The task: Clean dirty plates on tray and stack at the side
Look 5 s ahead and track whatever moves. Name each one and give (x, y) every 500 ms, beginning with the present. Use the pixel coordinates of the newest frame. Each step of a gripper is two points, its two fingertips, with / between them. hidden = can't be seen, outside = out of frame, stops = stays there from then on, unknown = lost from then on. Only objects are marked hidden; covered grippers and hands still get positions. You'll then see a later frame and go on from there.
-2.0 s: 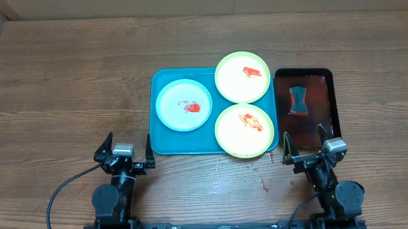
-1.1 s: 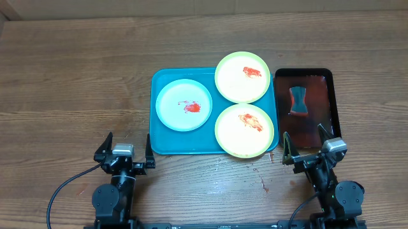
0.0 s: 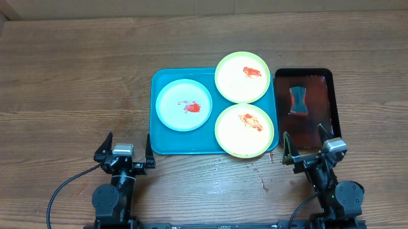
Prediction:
robot's left gripper: (113, 134)/(147, 135) (113, 134)/(147, 135) (122, 133)/(156, 139) (121, 117)/(156, 124) (133, 93)/(163, 94) (144, 97)/(164, 92) (149, 111)/(164, 106) (157, 115)/(165, 112) (162, 110)/(162, 110) stops
robot's right gripper: (284, 134)/(317, 126) (284, 134)/(316, 126) (277, 138)/(308, 126) (281, 119)/(314, 108) (276, 90)/(306, 88) (268, 100)/(294, 101) (269, 99)/(296, 99) (270, 99)/(295, 100) (278, 98)/(299, 101) (299, 81)/(315, 86) (301, 92)/(309, 94)

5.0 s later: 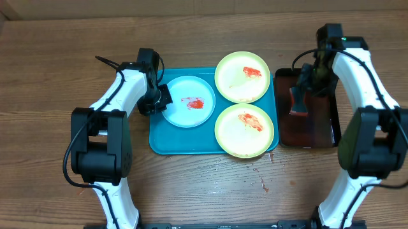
green and orange sponge: (298, 101) (298, 101) (299, 100) (307, 87) (302, 102) (298, 103) (298, 103) (298, 103) (305, 96) (303, 101) (302, 101)
black tray of water: (307, 108) (307, 108) (307, 110) (309, 111) (309, 111) (308, 110) (308, 111) (308, 112) (309, 123) stops
robot's right gripper: (301, 92)/(309, 94) (296, 101)/(301, 103) (299, 105)/(300, 105) (305, 87)/(305, 87) (298, 103)/(298, 103) (297, 103)/(297, 103) (297, 105)/(297, 105) (297, 107)/(297, 107) (303, 95)/(303, 95) (299, 102)/(299, 102) (301, 99)/(301, 99)

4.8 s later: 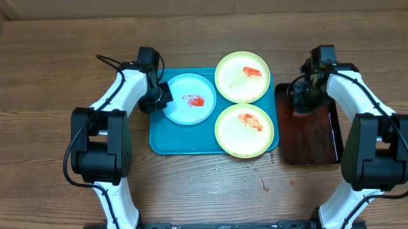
green and orange sponge: (303, 104) (301, 96) (299, 88) (299, 88) (306, 79) (324, 62) (330, 63) (299, 75) (258, 86) (217, 97) (201, 103)
black tray of water: (309, 123) (308, 117) (307, 110) stops
robot's right gripper: (300, 102)/(300, 102) (299, 99)/(299, 99) (298, 87)/(298, 87) (296, 89)/(296, 89) (305, 77)/(305, 77) (323, 59)/(323, 59) (332, 62)/(332, 62) (299, 77)/(299, 77) (219, 73)/(219, 73) (198, 100)/(198, 100) (205, 99)/(205, 99)

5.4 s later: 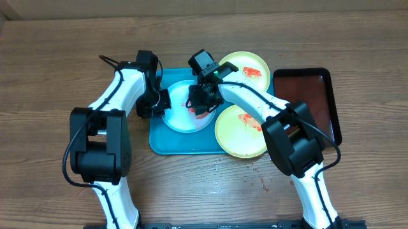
green and orange sponge: (200, 105) (189, 114) (204, 98) (198, 99) (195, 100) (196, 97) (197, 95) (190, 105) (186, 108) (190, 100) (187, 108)
robot's left gripper: (163, 117)/(164, 117) (165, 116)/(165, 116) (160, 113)/(160, 113) (159, 113)/(160, 113) (159, 112)/(159, 112) (160, 112)/(160, 112) (160, 111)/(161, 111) (156, 112)/(156, 112) stops
robot's right gripper: (196, 105)/(196, 105) (189, 113)/(189, 113) (206, 93)/(206, 93) (198, 97)/(198, 97) (180, 113)/(180, 113) (192, 119)/(192, 119) (206, 92)/(206, 92) (182, 104)/(182, 104) (192, 120)/(192, 120) (195, 93)/(195, 93) (177, 112)/(177, 112)

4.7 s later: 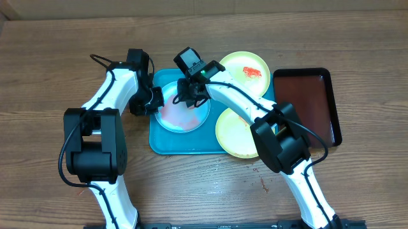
light blue plate: (182, 106) (182, 107) (184, 104) (183, 105) (182, 106) (179, 105) (167, 98) (159, 86) (159, 82) (167, 90) (176, 99)
green and orange sponge: (192, 96) (184, 116) (200, 99) (190, 97) (187, 109) (222, 76) (250, 60) (259, 61) (261, 63) stops
robot's left gripper: (156, 112)/(156, 112) (156, 112)/(156, 112) (159, 111)/(159, 111) (158, 111)/(158, 111) (156, 112)/(156, 112) (156, 111)/(156, 111) (133, 95)/(133, 95) (137, 86)/(137, 86) (137, 76)/(137, 76) (137, 74)/(137, 74) (150, 82)/(150, 82)
robot's right gripper: (186, 97)/(186, 97) (182, 120)/(183, 120) (202, 99)/(202, 99) (186, 96)/(186, 96) (183, 114)/(183, 114) (215, 76)/(215, 76) (257, 59)/(258, 59) (260, 62)/(260, 62) stops

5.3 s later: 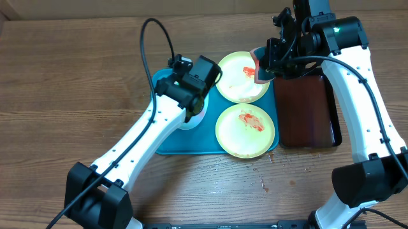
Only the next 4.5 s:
light blue plate: (182, 104) (149, 95) (114, 97) (96, 112) (98, 120) stops
yellow plate with long smear: (245, 130) (245, 130) (245, 130) (245, 130) (245, 130) (245, 130) (245, 130) (233, 127) (219, 122) (205, 117)
robot's left gripper: (162, 92)/(162, 92) (129, 99)/(129, 98) (71, 114)/(71, 114) (77, 132)/(77, 132) (73, 140)/(80, 133) (115, 101)/(129, 95) (203, 118)/(216, 116) (215, 129)/(218, 128) (213, 130)/(213, 130) (180, 118)/(180, 118)

